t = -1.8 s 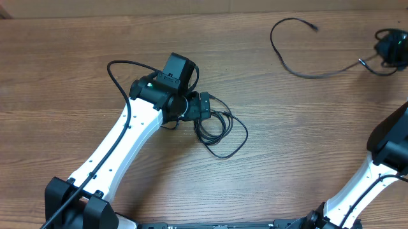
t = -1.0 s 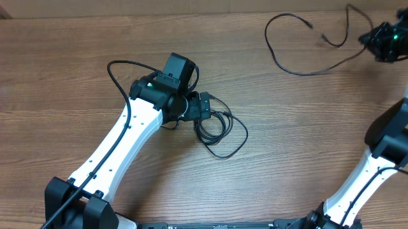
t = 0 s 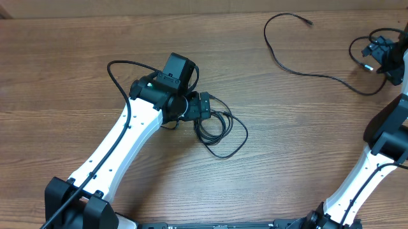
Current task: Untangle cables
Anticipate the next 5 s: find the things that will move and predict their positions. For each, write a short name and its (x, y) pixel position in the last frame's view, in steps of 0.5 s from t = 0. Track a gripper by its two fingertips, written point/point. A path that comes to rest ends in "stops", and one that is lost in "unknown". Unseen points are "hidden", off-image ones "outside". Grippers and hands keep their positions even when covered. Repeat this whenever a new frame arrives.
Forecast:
black cable with silver plug: (326, 55) (327, 56) (328, 56) (328, 56) (330, 56) (340, 56) (356, 56) (368, 65) (360, 66) (351, 66) (351, 66)
robot's right gripper: (366, 56)/(388, 77) (345, 47)/(365, 66) (278, 44)/(303, 47) (272, 56)/(291, 55) (276, 65)/(283, 64) (287, 57)/(287, 57) (337, 25)/(337, 25) (369, 36)/(369, 36) (347, 32)/(367, 48) (369, 39)/(393, 61) (400, 79)/outside

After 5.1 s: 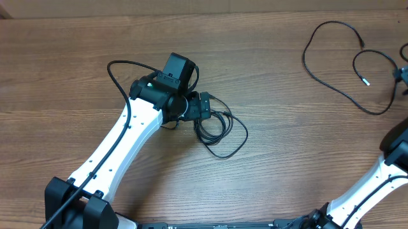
black cable with silver plug: (351, 66) (351, 66) (350, 63) (348, 59) (347, 51) (344, 39) (326, 39) (334, 51) (338, 57) stops
robot's right gripper: (400, 85)/outside (386, 100)/(396, 114) (383, 107)/(389, 115) (384, 108)/(385, 108) (389, 83)/(389, 83) (388, 35)/(388, 35) (345, 20)/(345, 20) (346, 28)/(358, 34) (358, 37)/(380, 49) (355, 39)/(377, 50) (347, 55)/(363, 61)

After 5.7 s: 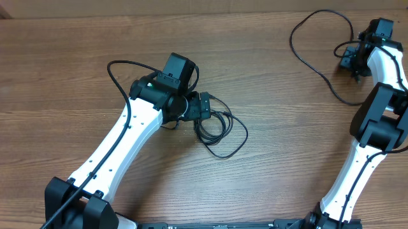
black cable with silver plug: (338, 57) (337, 58) (337, 58) (336, 58) (336, 58) (336, 57) (336, 57) (336, 57) (337, 54) (340, 41) (343, 43)
robot's right gripper: (343, 65)/(354, 69) (345, 68)/(346, 68) (347, 66)/(347, 66) (362, 24)/(362, 24) (361, 14)/(367, 17) (392, 48)/outside (381, 75)/(398, 90) (373, 88)/(382, 96) (378, 89)/(378, 89) (405, 30)/(405, 30) (387, 4)/(387, 4)

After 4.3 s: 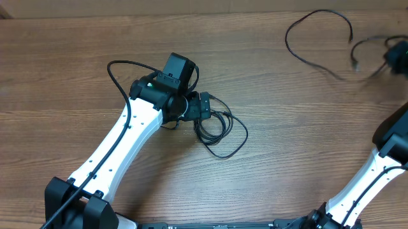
black cable with silver plug: (337, 46) (345, 34) (342, 52) (342, 52) (342, 52) (342, 52) (342, 52) (342, 52) (342, 53) (341, 57) (340, 52)
robot's right gripper: (390, 59)/(390, 59) (404, 9)/(404, 9) outside (365, 17)/(388, 30) (354, 42)/(373, 51) (347, 54)/(367, 61) (354, 60)/(374, 68) (353, 61)/(365, 66) (353, 64)/(359, 67) (354, 66)/(354, 66) (355, 43)/(355, 43)

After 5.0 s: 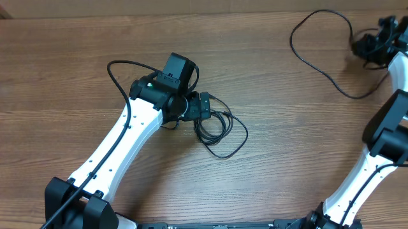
robot's right gripper: (355, 43)/(355, 43) (338, 20)/(341, 21) (316, 38)/(331, 44) (314, 39)/(341, 46) (295, 47)/(315, 48) (289, 55)/(308, 54) (293, 61)/(305, 60) (300, 61)/(300, 61) (312, 36)/(312, 36) (309, 29)/(321, 29) (294, 52)/(305, 52)

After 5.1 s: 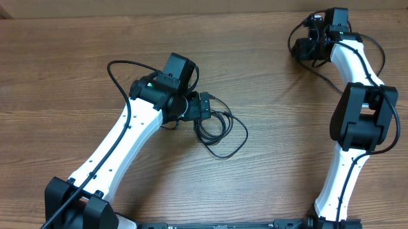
black cable with silver plug: (336, 52) (336, 53) (336, 54) (336, 54) (336, 54) (336, 54) (336, 54) (337, 55) (335, 50) (333, 38) (330, 29)
robot's right gripper: (294, 52)/(304, 51) (294, 57)/(296, 57) (297, 53)/(297, 53) (314, 8)/(322, 8) (352, 28)/(383, 41) (373, 66)/(394, 84) (376, 75)/(387, 84) (377, 81)/(377, 81) (377, 67)/(377, 67) (398, 23)/(398, 23) (365, 5)/(365, 5)

